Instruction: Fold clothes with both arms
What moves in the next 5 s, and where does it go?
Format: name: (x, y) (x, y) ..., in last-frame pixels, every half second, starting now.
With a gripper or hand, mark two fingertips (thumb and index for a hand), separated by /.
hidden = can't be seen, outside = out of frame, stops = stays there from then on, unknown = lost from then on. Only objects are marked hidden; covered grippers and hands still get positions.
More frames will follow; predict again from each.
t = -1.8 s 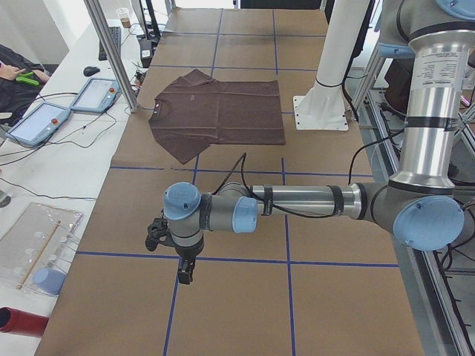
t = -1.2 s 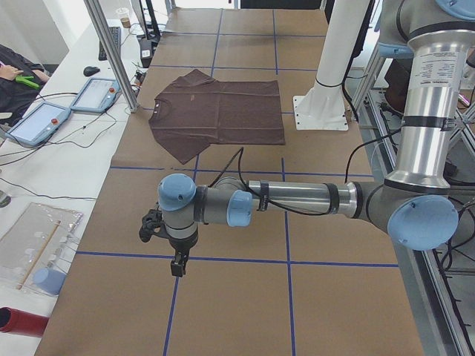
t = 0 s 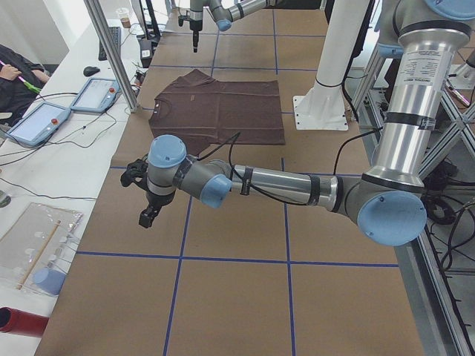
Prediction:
human hand on the left: (18, 71)/(20, 74) (17, 70)/(20, 73) (17, 70)/(20, 73) (17, 70)/(21, 73) (18, 70)/(22, 74) (19, 70)/(24, 74) (20, 70)/(26, 74) (21, 71)/(28, 75) (21, 71)/(27, 75) (14, 66)/(15, 71) (6, 68)/(8, 73)
human hand on the right: (43, 77)/(48, 81) (43, 77)/(48, 81) (43, 77)/(48, 81) (43, 77)/(48, 81) (43, 77)/(48, 81) (43, 77)/(48, 81) (43, 77)/(48, 81) (42, 76)/(48, 80) (40, 75)/(45, 78) (28, 66)/(28, 71) (14, 61)/(22, 68)
robot's left gripper: (149, 224)/(165, 203) (149, 216)/(164, 196) (148, 215)/(163, 195) (148, 215)/(163, 194) (148, 215)/(163, 194) (148, 215)/(163, 194) (148, 215)/(163, 195) (148, 215)/(163, 194) (145, 206)/(159, 186) (160, 178)/(167, 159) (176, 165)/(177, 148)
robot's right gripper: (196, 53)/(197, 47) (194, 67)/(194, 60) (196, 73)/(196, 65) (197, 73)/(197, 67) (196, 72)/(197, 71) (192, 71)/(192, 71) (189, 77)/(189, 77) (194, 90)/(194, 90) (196, 93)/(194, 88) (198, 81)/(198, 75) (206, 65)/(207, 59)

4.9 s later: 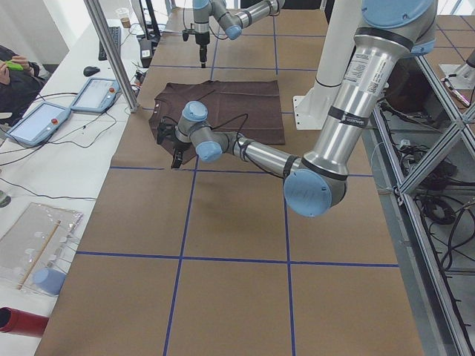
green-handled reacher stick: (11, 65) hidden hidden hidden hidden hidden hidden hidden hidden hidden (7, 76)
human hand on the left: (6, 67)/(8, 72) (8, 70)/(10, 75) (9, 72)/(10, 77) (8, 72)/(10, 76) (8, 71)/(10, 75) (8, 70)/(10, 74) (9, 71)/(12, 74) (11, 73)/(15, 77) (14, 76)/(18, 81) (19, 79)/(23, 86) (24, 81)/(28, 91)
human hand on the right: (15, 61)/(22, 67) (12, 62)/(21, 68) (10, 63)/(18, 68) (8, 62)/(12, 67) (7, 61)/(7, 65) (7, 61)/(3, 65) (9, 63)/(5, 65) (7, 64)/(6, 68) (6, 65)/(7, 71) (6, 67)/(5, 74) (6, 70)/(3, 77)
robot's left gripper: (173, 167)/(176, 150) (176, 163)/(177, 147) (179, 164)/(180, 149) (181, 165)/(182, 151) (181, 167)/(182, 154) (181, 163)/(181, 158) (181, 157)/(181, 157) (182, 128)/(182, 128) (180, 114)/(180, 113) (184, 116)/(184, 111) (196, 121)/(197, 106)
robot's right gripper: (204, 68)/(205, 62) (211, 59)/(211, 53) (212, 61)/(213, 55) (212, 62)/(213, 56) (213, 62)/(213, 56) (213, 63)/(213, 56) (213, 63)/(213, 56) (212, 62)/(213, 55) (211, 61)/(212, 55) (211, 61)/(212, 55) (217, 58)/(219, 53)

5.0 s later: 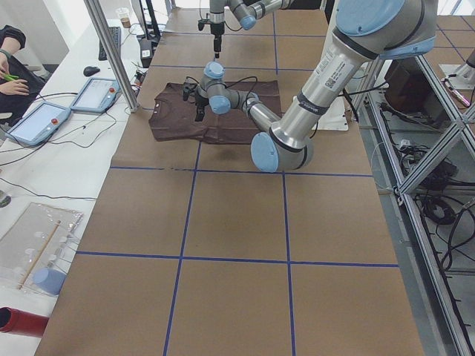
green-handled reacher stick: (7, 76) (10, 82) (13, 87) (13, 89) (13, 91) stops
human hand on the left: (24, 82)/(28, 91) (16, 81)/(20, 89) (9, 80)/(12, 86) (7, 77)/(11, 82) (7, 73)/(11, 77) (11, 69)/(16, 73) (13, 68)/(19, 73) (13, 69)/(19, 74) stops
human hand on the right: (6, 70)/(3, 77) (7, 73)/(7, 80) (9, 76)/(10, 83) (10, 79)/(9, 87) (11, 83)/(7, 90) (12, 84)/(8, 91) (12, 84)/(9, 92) stops
robot's left gripper: (197, 121)/(198, 106) (218, 118)/(218, 103) (229, 121)/(229, 106) (230, 121)/(230, 106) (230, 120)/(230, 105) (230, 121)/(230, 105) (240, 123)/(238, 108) (268, 134)/(262, 120) (280, 143)/(273, 131) (287, 146)/(279, 135) (286, 147)/(279, 136)
robot's right gripper: (219, 58)/(220, 53) (247, 66)/(248, 59) (269, 83)/(270, 75) (273, 84)/(274, 77) (274, 84)/(275, 79) (274, 83)/(274, 82) (275, 80)/(275, 80) stops

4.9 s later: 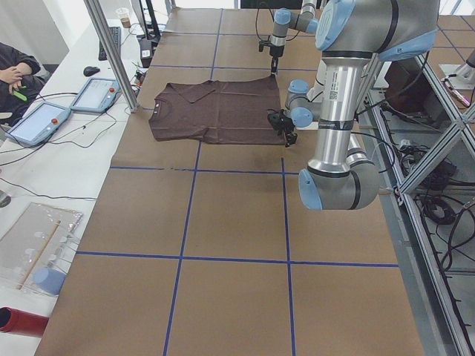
brown t-shirt: (217, 112) (218, 112) (219, 112) (222, 112) (229, 110) (235, 109) (228, 111) (220, 112) (214, 114) (209, 115) (206, 115)
green-handled reacher stick: (15, 93) (15, 93) (15, 93) (15, 91) (13, 87) (10, 82) (10, 76) (10, 69) (14, 64) (23, 62) (27, 61)
human hand on the left: (16, 70)/(22, 76) (16, 70)/(22, 76) (16, 70)/(22, 76) (17, 71)/(22, 77) (19, 74)/(24, 79) (21, 78)/(26, 82) (24, 86)/(27, 90) (28, 94)/(29, 98) (30, 99)/(30, 103) stops
human hand on the right: (16, 86)/(11, 93) (16, 86)/(11, 93) (16, 86)/(12, 93) (16, 86)/(13, 93) (18, 85)/(15, 93) (20, 85)/(17, 92) (21, 86)/(18, 93) (22, 87)/(19, 93) (24, 87)/(21, 93) (27, 87)/(24, 92) (29, 87)/(26, 92)
robot's left gripper: (286, 147)/(279, 136) (285, 147)/(279, 137) (283, 144)/(282, 142) (283, 138)/(282, 137) (290, 122)/(290, 121) (303, 113)/(303, 113) (279, 108)/(279, 108) (245, 117)/(245, 117) (214, 125)/(214, 124) (192, 138)/(192, 137) (184, 140)/(184, 139)
robot's right gripper: (272, 78)/(272, 78) (272, 77)/(272, 77) (271, 77)/(271, 77) (272, 75)/(272, 74) (282, 67)/(282, 67) (288, 63)/(288, 63) (267, 64)/(267, 64) (236, 64)/(235, 63) (213, 68)/(213, 67) (196, 71)/(196, 70) (188, 73)/(188, 73)

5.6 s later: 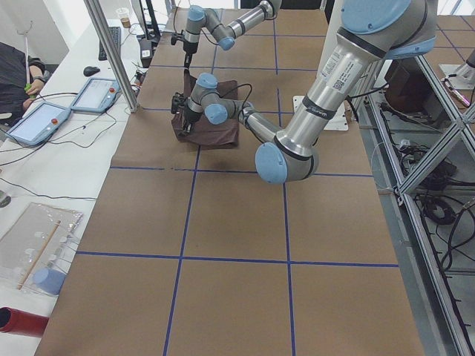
brown t-shirt: (206, 115) (207, 116) (207, 116) (207, 116) (207, 116) (209, 115) (213, 112) (237, 101) (252, 94) stops
robot's left gripper: (182, 136)/(182, 135) (182, 136)/(182, 127) (189, 127)/(190, 113) (195, 120)/(195, 106) (195, 120)/(195, 106) (195, 120)/(195, 106) (195, 120)/(195, 106) (196, 117)/(196, 103) (208, 117)/(207, 103) (251, 121)/(244, 108) (260, 125)/(252, 115)
robot's right gripper: (187, 73)/(187, 73) (191, 75)/(192, 72) (213, 77)/(215, 71) (227, 83)/(228, 77) (232, 86)/(232, 79) (235, 85)/(235, 83) (244, 81)/(244, 81) (281, 72)/(281, 72) (294, 70)/(291, 68) (267, 60)/(263, 58) (256, 59)/(253, 57)

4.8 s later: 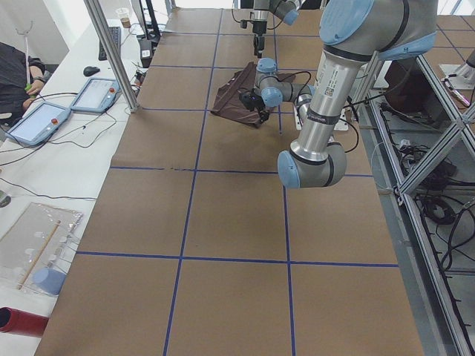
brown t-shirt: (249, 95) (249, 95) (247, 97) (243, 101) (237, 107) (222, 113) (218, 114) stops
green-handled reacher stick: (27, 61) (27, 60) (23, 52) (12, 34) (4, 19) (3, 20) (3, 20) (3, 18) (7, 16) (30, 30) (42, 38)
human hand on the left: (30, 99)/(31, 103) (30, 99)/(31, 103) (31, 99)/(31, 103) (31, 99)/(32, 103) (31, 99)/(33, 102) outside outside outside outside outside (8, 58)/(12, 62)
human hand on the right: (29, 87)/(26, 92) (28, 85)/(25, 91) (23, 74)/(20, 78) (12, 44)/(10, 44) (4, 20)/(1, 17) (3, 21)/(1, 17) (3, 19)/(1, 15) (4, 18)/(2, 12) (6, 17)/(4, 12) outside outside
robot's left gripper: (260, 123)/(252, 112) (259, 126)/(252, 118) (255, 124)/(255, 124) (246, 125)/(246, 125) (211, 130)/(211, 130) (176, 124)/(176, 124) (167, 121)/(167, 114) (168, 121)/(168, 107) (186, 117)/(185, 102) (195, 112)/(194, 97) (196, 113)/(195, 99)
robot's right gripper: (259, 59)/(256, 56) (255, 59)/(252, 57) (255, 59)/(252, 57) (255, 59)/(252, 57) (254, 58)/(251, 56) (250, 61)/(247, 58) (247, 65)/(245, 61) (243, 72)/(242, 66) (243, 90)/(241, 81) (248, 99)/(246, 89) (251, 99)/(249, 88)

